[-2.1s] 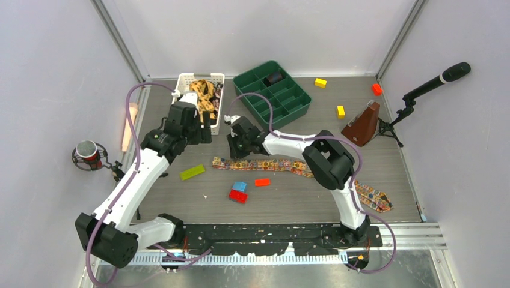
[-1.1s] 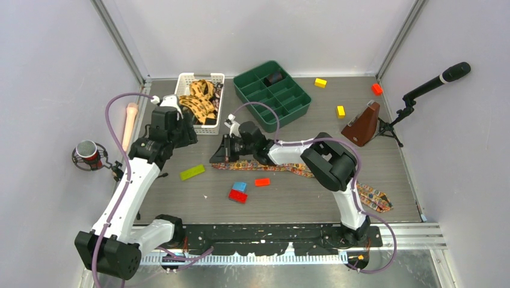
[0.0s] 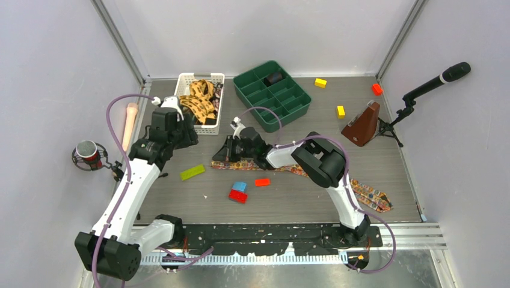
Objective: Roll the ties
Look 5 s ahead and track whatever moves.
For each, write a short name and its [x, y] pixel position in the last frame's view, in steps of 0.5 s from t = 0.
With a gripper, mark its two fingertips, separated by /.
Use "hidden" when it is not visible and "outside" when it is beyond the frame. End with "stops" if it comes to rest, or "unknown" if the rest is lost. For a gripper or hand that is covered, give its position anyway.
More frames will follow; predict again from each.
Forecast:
robot's left gripper: [183, 138]/[196, 135] [183, 141]/[197, 138] [189, 148]/[203, 143] [202, 158]/[213, 152] [202, 165]/[215, 156] [203, 171]/[217, 160] [188, 165]/[203, 153] [199, 157]/[213, 148] [205, 168]/[215, 160] [205, 166]/[215, 159] [200, 165]/[209, 159]
robot's right gripper: [214, 159]/[214, 159] [211, 161]/[211, 161] [216, 156]/[217, 156] [230, 147]/[231, 147] [236, 156]/[236, 156] [237, 156]/[237, 156] [239, 158]/[239, 158] [234, 161]/[234, 161] [224, 164]/[224, 164] stops

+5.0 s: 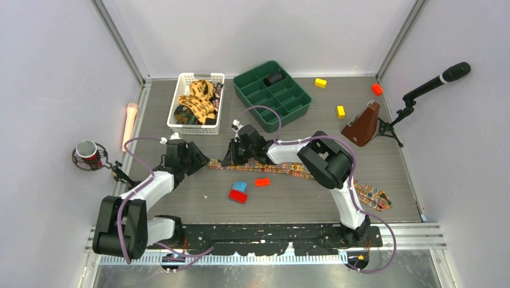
robot's left gripper: [199, 165]/[208, 159] [203, 164]/[203, 163] [209, 162]/[209, 162] [214, 157]/[215, 157] [219, 156]/[220, 156] [221, 157]/[222, 156] [224, 159]/[224, 159] stops
robot's right gripper: [223, 164]/[224, 164] [224, 164]/[224, 164] [224, 164]/[224, 164] [224, 164]/[224, 164] [224, 163]/[224, 163] [223, 161]/[223, 161] [233, 151]/[233, 151] [231, 160]/[231, 160] [229, 164]/[232, 165] [232, 169]/[236, 169] [231, 164]/[233, 165]

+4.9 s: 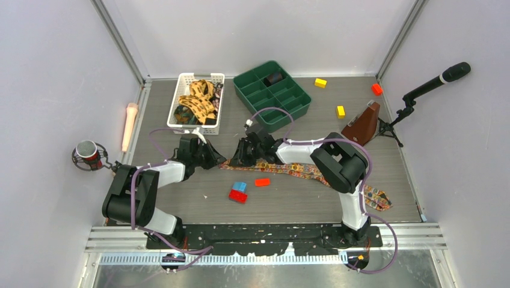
robot's left gripper: [225, 160]/[226, 159] [225, 160]/[226, 159] [225, 160]/[226, 159] [225, 160]/[226, 159] [225, 160]/[226, 159] [220, 153]/[227, 149] [216, 166]/[226, 160] [217, 166]/[227, 161] [221, 165]/[226, 163] [224, 163]/[225, 163] [224, 161]/[225, 161]

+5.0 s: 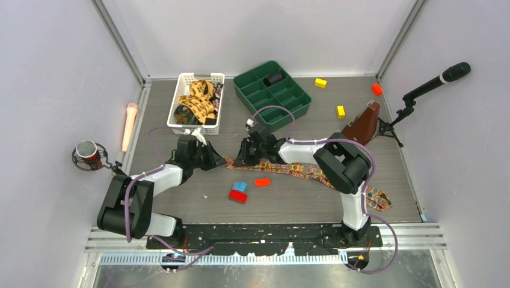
robot's left gripper: [224, 161]/[225, 161] [219, 160]/[221, 159] [216, 158]/[218, 158] [215, 156]/[217, 157] [216, 154]/[217, 154] [217, 157]/[219, 157] [223, 156]/[224, 157] [228, 159]/[229, 159] [229, 161]/[234, 163] stops
robot's right gripper: [234, 165]/[236, 165] [241, 159]/[242, 160] [247, 156]/[248, 156] [255, 154]/[256, 154] [264, 153]/[265, 153] [268, 148]/[270, 148] stops

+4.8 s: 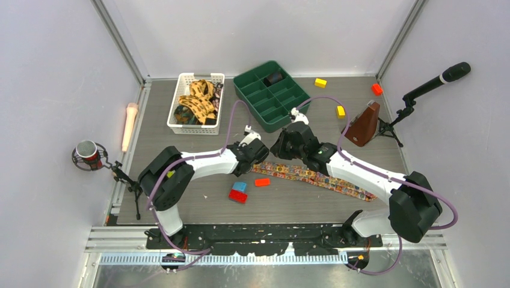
colorful patterned tie: [313, 178] [312, 178] [312, 177] [308, 177] [305, 176] [302, 175] stops
robot's left gripper: [231, 161]/[234, 163] [229, 160]/[232, 161] [227, 160]/[230, 161] [227, 160]/[235, 162] [226, 161]/[234, 162] [226, 158]/[234, 159] [224, 148]/[232, 149] [208, 152]/[215, 150] [207, 150]/[212, 148] [209, 149]/[214, 147] [212, 151]/[217, 150]
robot's right gripper: [272, 150]/[273, 150] [271, 150]/[273, 150] [271, 151]/[272, 151] [270, 152]/[272, 153] [270, 153]/[271, 153] [269, 154]/[270, 154] [264, 156]/[265, 156] [238, 160]/[240, 160] [225, 156]/[225, 156] [225, 158]/[225, 158] [228, 159]/[228, 159]

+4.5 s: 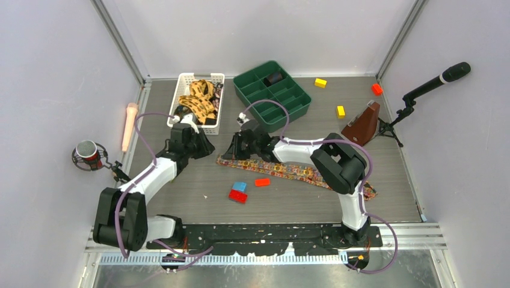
colorful patterned tie: [300, 173] [300, 173] [300, 173] [300, 173] [300, 173] [300, 173] [301, 173] [302, 174] [305, 175] [312, 177] [317, 178]
robot's left gripper: [209, 149]/[213, 147] [212, 151]/[217, 150] [212, 153]/[220, 151] [214, 157]/[225, 153] [218, 159]/[227, 156] [222, 158]/[225, 157] [222, 158]/[224, 158] [222, 158]/[225, 157] [223, 156]/[226, 156] [227, 155]/[230, 156] [231, 157]/[233, 158]
robot's right gripper: [225, 158]/[225, 158] [228, 159]/[228, 159] [230, 160]/[230, 160] [230, 160]/[230, 160] [231, 159]/[231, 159] [231, 159]/[231, 159] [233, 160]/[233, 160] [241, 159]/[241, 159] [250, 158]/[250, 158] [265, 152]/[265, 152] [265, 153]/[265, 153]

